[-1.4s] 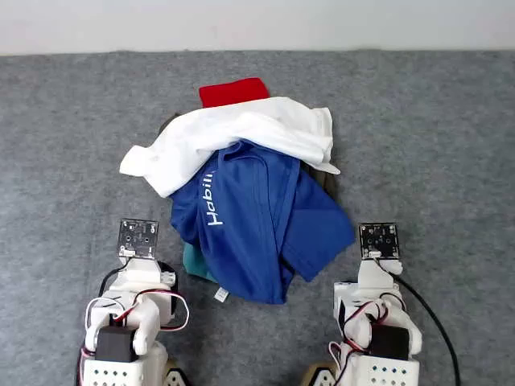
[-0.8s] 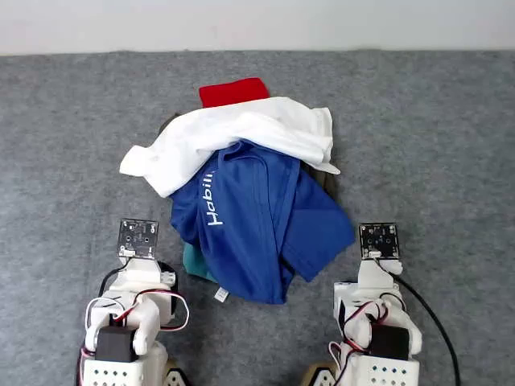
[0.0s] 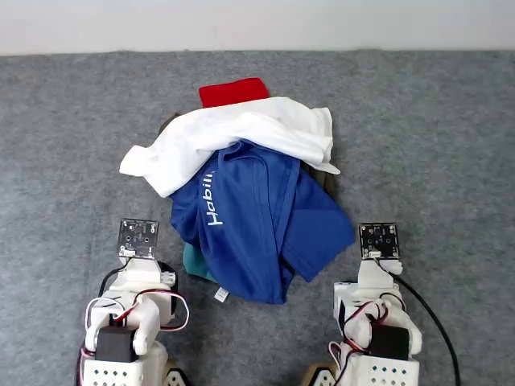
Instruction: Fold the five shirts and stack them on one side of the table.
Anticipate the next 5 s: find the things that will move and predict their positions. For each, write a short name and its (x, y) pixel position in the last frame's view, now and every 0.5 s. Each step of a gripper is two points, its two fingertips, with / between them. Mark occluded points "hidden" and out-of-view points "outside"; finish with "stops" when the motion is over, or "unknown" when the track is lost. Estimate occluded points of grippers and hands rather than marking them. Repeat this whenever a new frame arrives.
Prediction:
blue shirt with white lettering: (257, 217) (257, 217) (257, 217) (257, 217) (257, 217) (257, 217) (258, 218) (257, 211) (183, 132) (59, 125) (46, 162)
left gripper: (150, 277)/(161, 277) (150, 277)/(161, 278) (151, 277)/(161, 279) (147, 260)/(158, 265) (135, 216)/(151, 226) (167, 182)/(199, 205) (200, 182)/(223, 198) (212, 177)/(222, 184) (132, 123)/(140, 128) (23, 138)/(25, 143) (33, 151)/(45, 160)

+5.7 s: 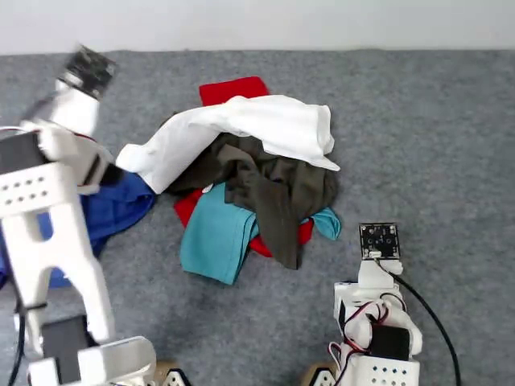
blue shirt with white lettering: (71, 220) (62, 221) (54, 222) stops
white shirt: (233, 135) (233, 135) (233, 135) (234, 135) (236, 134) (235, 132) (149, 111) (53, 105) (14, 170) (22, 187) (31, 172)
dark olive shirt: (257, 177) (257, 177) (257, 177) (257, 177) (257, 177) (254, 177) (186, 167) (109, 166) (69, 202) (71, 211) (71, 212)
left gripper: (90, 161)/(121, 179) (58, 163)/(93, 181) (26, 164)/(66, 184) (105, 152)/(145, 177) (168, 147)/(200, 167) (176, 144)/(188, 152) (92, 125)/(100, 131) (10, 106)/(18, 113) outside outside outside

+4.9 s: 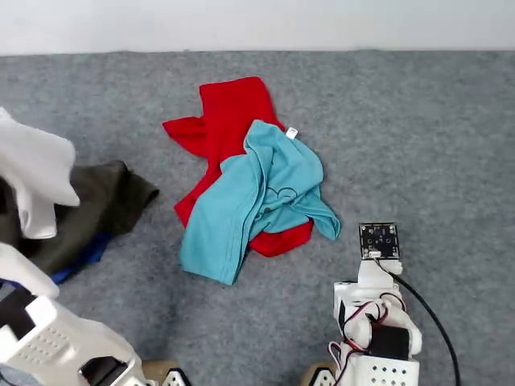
white shirt: (31, 169) (31, 187) (28, 189) (28, 189) (28, 189) (28, 189) (28, 189) hidden hidden hidden hidden
turquoise shirt: (255, 201) (255, 201) (255, 201) (255, 201) (255, 201) (256, 199) (178, 165) (116, 164) (66, 185) (38, 202) (37, 212)
left gripper: outside outside outside (193, 216)/(233, 236) (215, 205)/(251, 233) (233, 211)/(243, 220) (144, 182)/(153, 187) (82, 189)/(95, 192) (38, 219)/(57, 222) (14, 247)/(42, 248) (36, 265)/(74, 259)

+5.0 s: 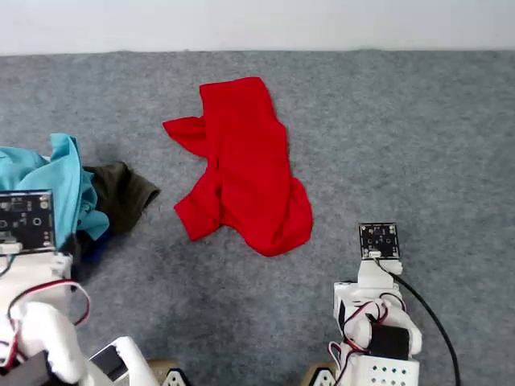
red shirt: (243, 169) (243, 169) (243, 169) (243, 169) (243, 169) (243, 169) (241, 171) (243, 180) (252, 196) (275, 213) (295, 229)
left gripper: (36, 265)/(74, 259) (34, 272)/(63, 265) (32, 277)/(55, 273) (36, 289)/(60, 284) (36, 291)/(61, 286) (36, 291)/(61, 286) (36, 291)/(61, 286) (38, 290)/(63, 286) (41, 288)/(67, 285) (68, 275)/(96, 276) (108, 249)/(137, 260)
right gripper: (352, 285)/(364, 285) (352, 285)/(364, 285) (356, 267)/(369, 267) (310, 252)/(326, 244) (240, 232)/(262, 212) (210, 214)/(236, 194) (208, 211)/(224, 198) (224, 216)/(232, 209) (255, 229)/(263, 222) (317, 251)/(324, 244) (365, 267)/(371, 261)

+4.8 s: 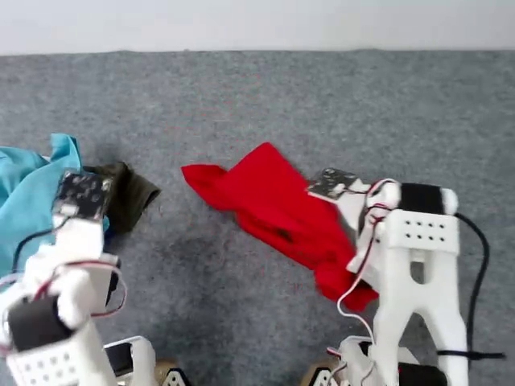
red shirt: (291, 224) (300, 238) (304, 244) (304, 244) (304, 244) (304, 244) (304, 244) (303, 249) (303, 254) (303, 257) (301, 258)
left gripper: (87, 265)/(117, 270) (139, 224)/(166, 244) (169, 198)/(193, 222) (185, 182)/(207, 204) (201, 166)/(220, 186) (209, 167)/(229, 191) (214, 180)/(235, 205) (215, 173)/(229, 189) (214, 171)/(229, 186) (215, 175)/(234, 194) (218, 178)/(233, 193)
right gripper: (358, 265)/(365, 259) (375, 270)/(381, 264) (381, 272)/(388, 265) stops

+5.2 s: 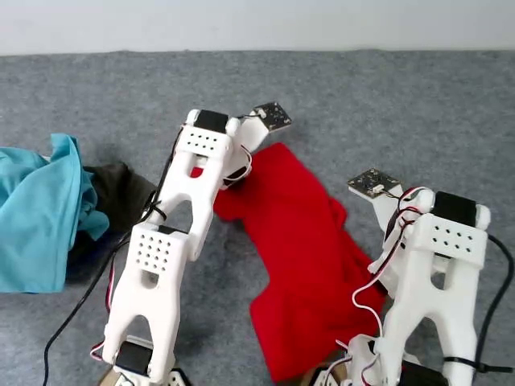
red shirt: (299, 257) (291, 252) (282, 262) (272, 269) (257, 269) (243, 266) (243, 267) (243, 267) (243, 262) (243, 238) (243, 236)
left gripper: (220, 179)/(229, 187) (206, 164)/(214, 172) (163, 195)/(170, 202) (135, 237)/(143, 243) (112, 263)/(119, 269) (96, 267)/(104, 273) (100, 271)/(107, 277) (101, 271)/(108, 276) (104, 269)/(111, 275) stops
right gripper: (381, 272)/(388, 265) (381, 272)/(388, 265) (372, 281)/(384, 263) (343, 278)/(360, 257) (318, 250)/(338, 228) (307, 209)/(328, 190) (301, 222)/(325, 202) (299, 252)/(325, 231) (294, 237)/(305, 227) (299, 185)/(308, 178) (298, 167)/(320, 153)

